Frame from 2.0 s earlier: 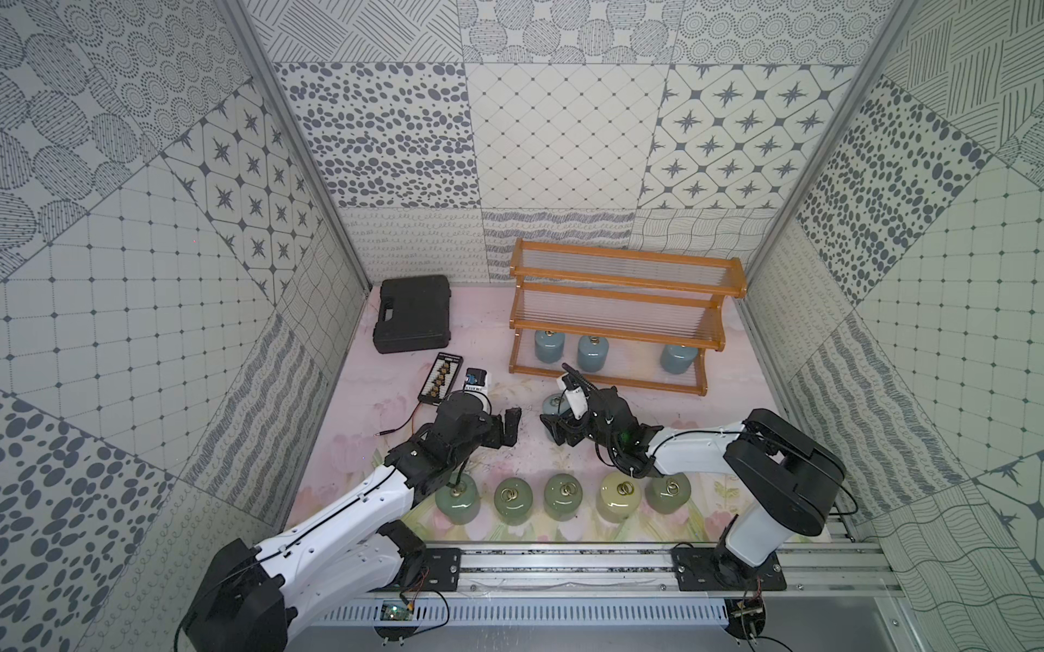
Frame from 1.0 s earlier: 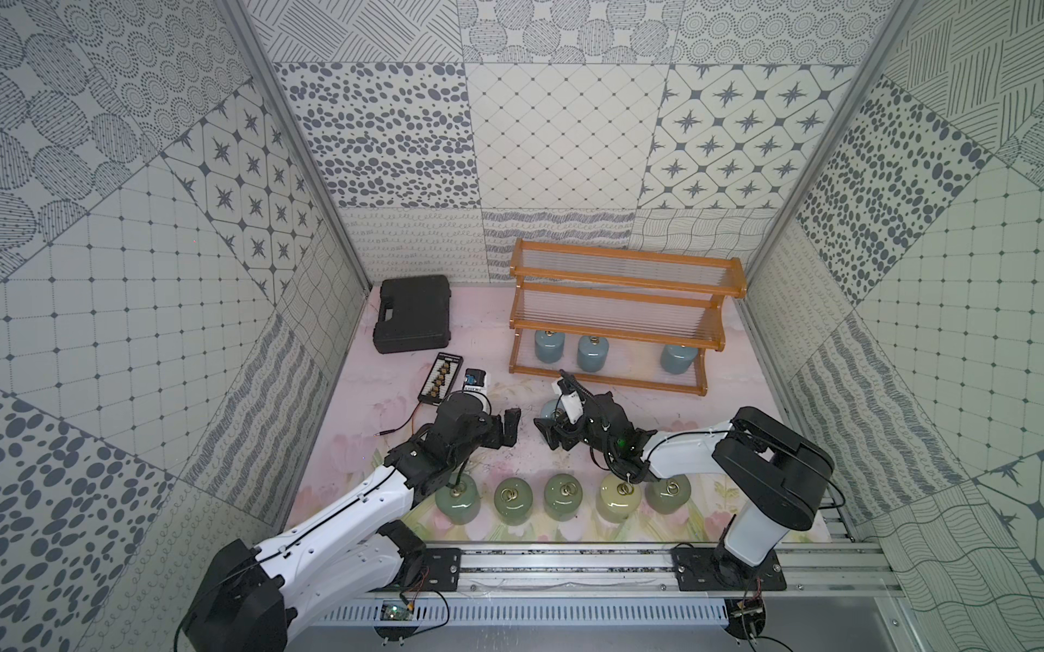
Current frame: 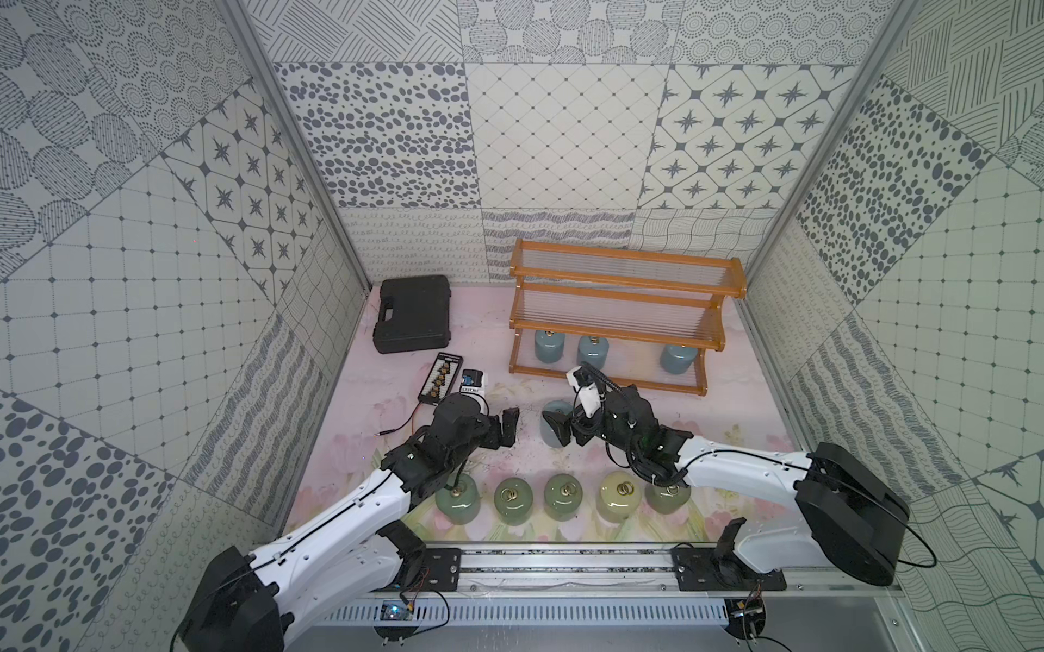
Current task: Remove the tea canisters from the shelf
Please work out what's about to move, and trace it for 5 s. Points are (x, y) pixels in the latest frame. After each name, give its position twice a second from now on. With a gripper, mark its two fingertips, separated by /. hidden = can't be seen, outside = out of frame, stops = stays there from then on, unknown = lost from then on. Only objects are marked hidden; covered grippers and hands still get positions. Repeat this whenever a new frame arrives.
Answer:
blue tea canister: (550, 344) (550, 344) (550, 344) (550, 344) (550, 344) (550, 344) (550, 344) (550, 344) (551, 345) (550, 347) (539, 363)
robot's left gripper: (477, 406)/(517, 411) (484, 398)/(525, 405) (503, 379)/(542, 389) (515, 367)/(552, 378) (524, 362)/(559, 372) (529, 351)/(564, 361) (532, 342)/(566, 353) (536, 329)/(570, 341) (541, 326)/(570, 336) (539, 331)/(567, 343) (528, 342)/(556, 355)
robot's right gripper: (543, 415)/(573, 391) (573, 393)/(607, 377) (590, 390)/(625, 379) (593, 391)/(628, 380) (594, 391)/(630, 381) (596, 392)/(632, 383) (600, 395)/(636, 387) stops

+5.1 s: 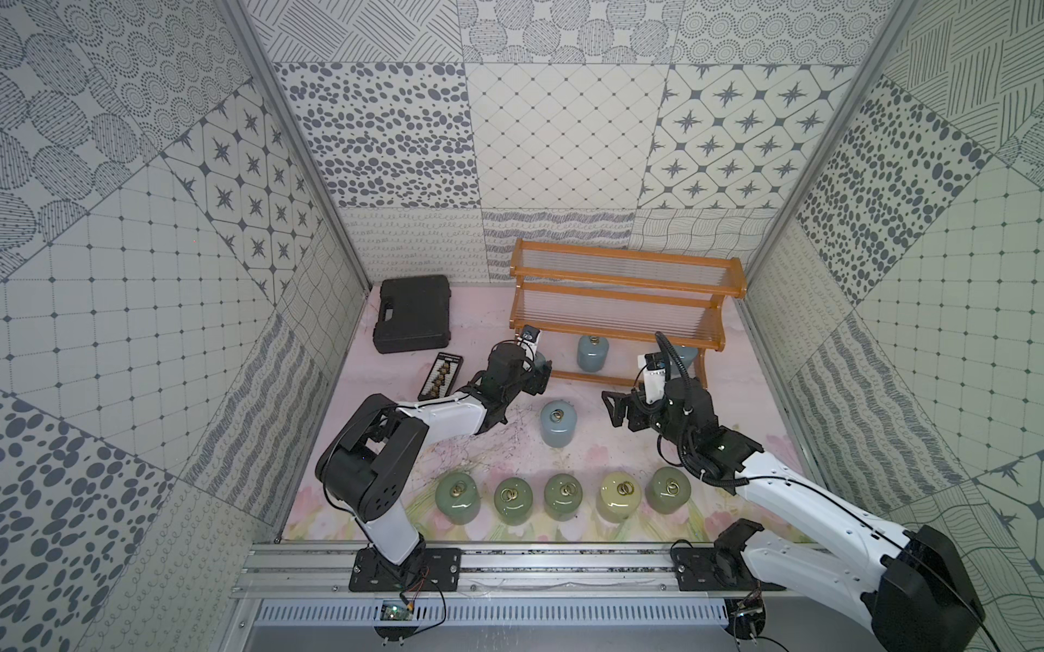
blue tea canister: (535, 368) (524, 392) (519, 412) (517, 417) stops
robot's left gripper: (522, 350)/(551, 363) (505, 378)/(535, 389) (505, 396)/(536, 407) (503, 400)/(534, 412) (502, 402)/(534, 414) (500, 395)/(537, 408) (495, 377)/(535, 392) (481, 376)/(523, 389) (478, 388)/(519, 399) stops
robot's right gripper: (603, 394)/(639, 386) (602, 395)/(637, 388) (602, 398)/(637, 391) (602, 399)/(638, 392) (603, 399)/(638, 392) (603, 400)/(638, 393) (600, 393)/(636, 385) (588, 373)/(625, 368) (580, 352)/(616, 348) (576, 352)/(611, 347) (575, 346)/(610, 341)

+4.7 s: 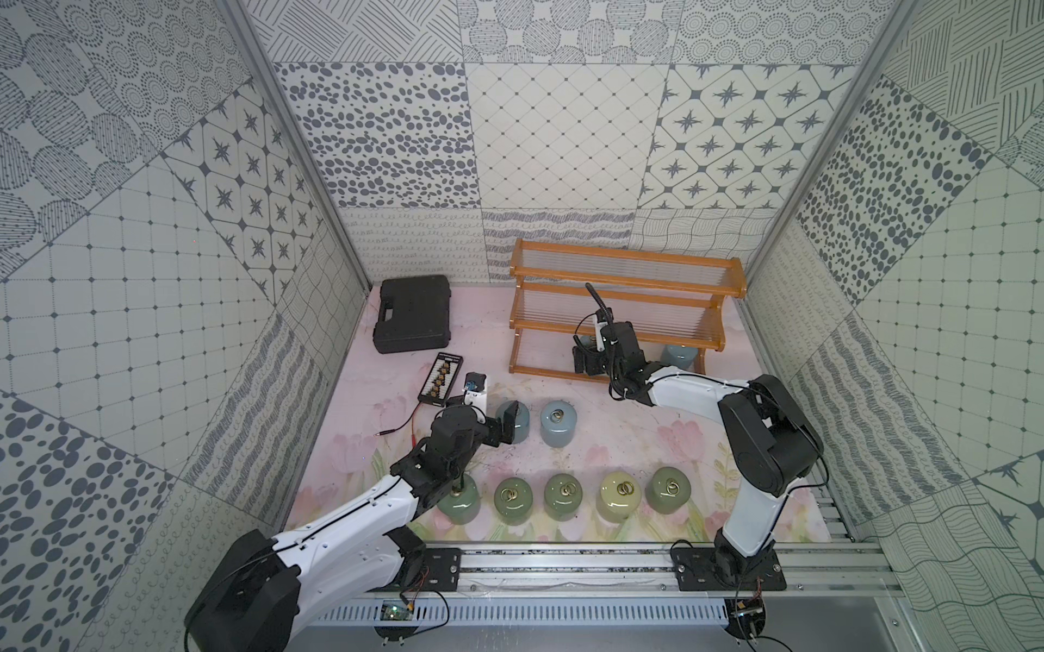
blue tea canister: (590, 349) (590, 347) (592, 346) (594, 347) (599, 353) (603, 380) (605, 399) (605, 407) (605, 412) stops
robot's right gripper: (574, 349)/(610, 344) (574, 344)/(610, 340) (575, 345)/(606, 341) (575, 346)/(603, 342) (580, 354)/(608, 349) (586, 380)/(614, 372) (589, 399)/(617, 390) (587, 407)/(616, 397) (589, 414)/(618, 403) stops

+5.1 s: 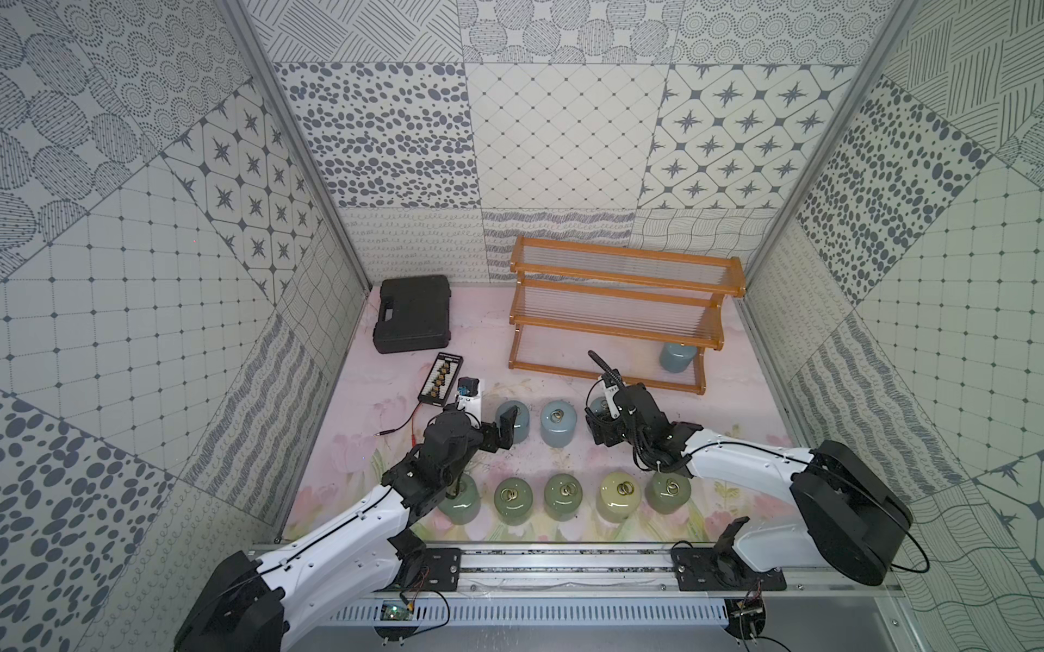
robot's right gripper: (587, 418)/(616, 407) (587, 418)/(617, 406) (584, 413)/(619, 400) (594, 397)/(632, 387) (636, 373)/(677, 372) (649, 362)/(689, 364) (658, 349)/(697, 353) (658, 348)/(696, 354) (658, 346)/(691, 351) (657, 345)/(684, 349) (650, 344)/(684, 347)

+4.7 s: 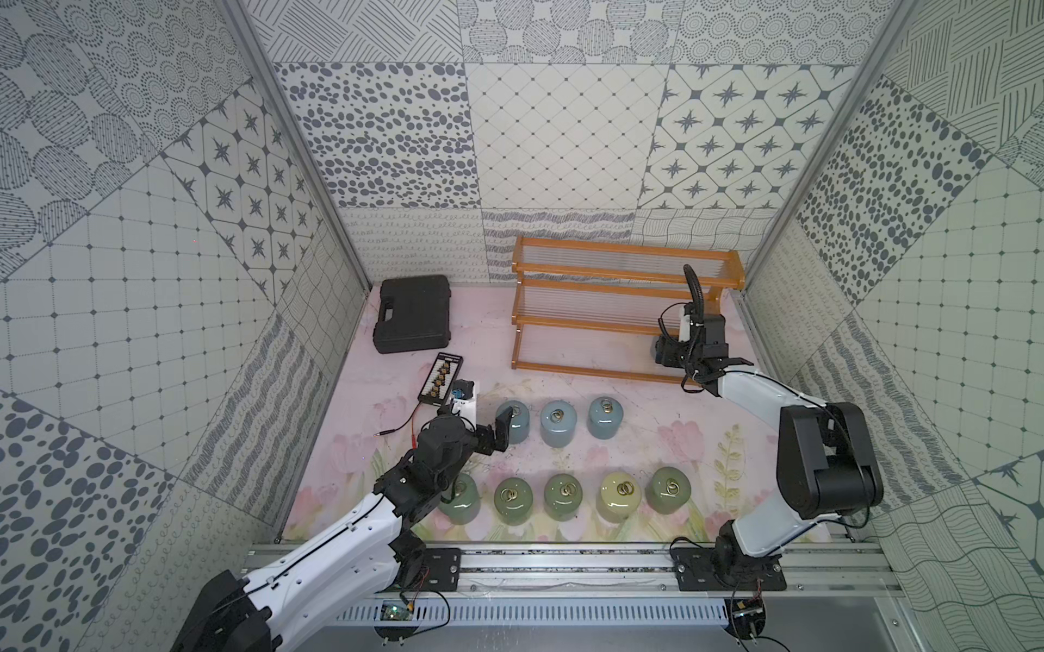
robot's left gripper: (469, 401)/(510, 410) (469, 401)/(509, 410) (467, 402)/(507, 410) (467, 402)/(507, 411) (467, 403)/(507, 411) (466, 403)/(507, 412) (465, 405)/(506, 413) (465, 405)/(506, 413) (489, 377)/(527, 385) (539, 344)/(576, 350) (561, 340)/(599, 336)

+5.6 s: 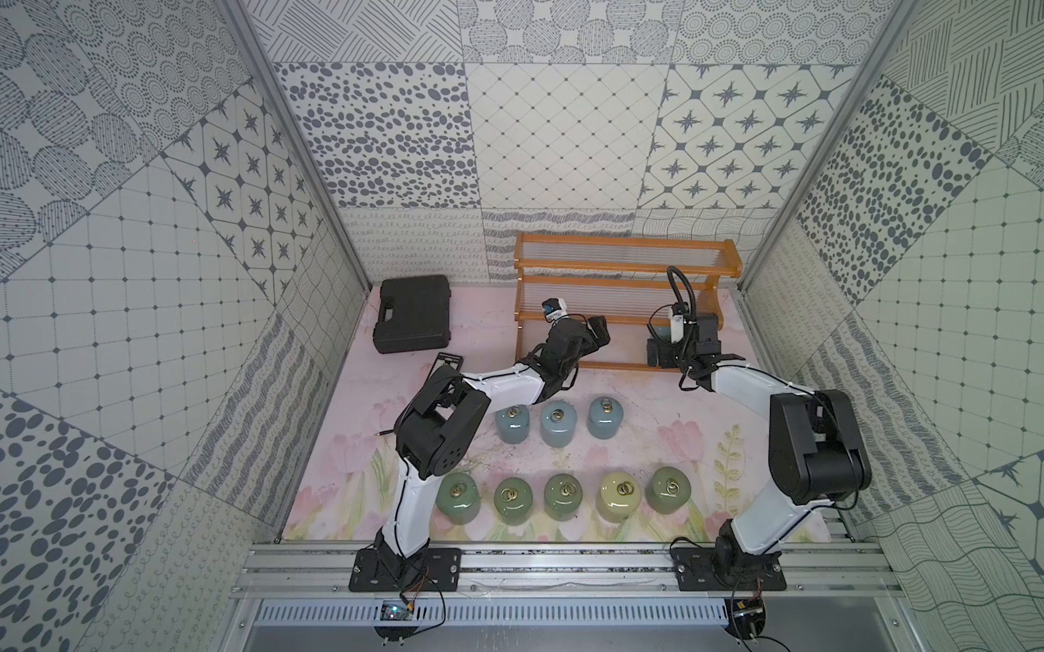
robot's left gripper: (575, 333)/(606, 320) (583, 321)/(600, 308) stops

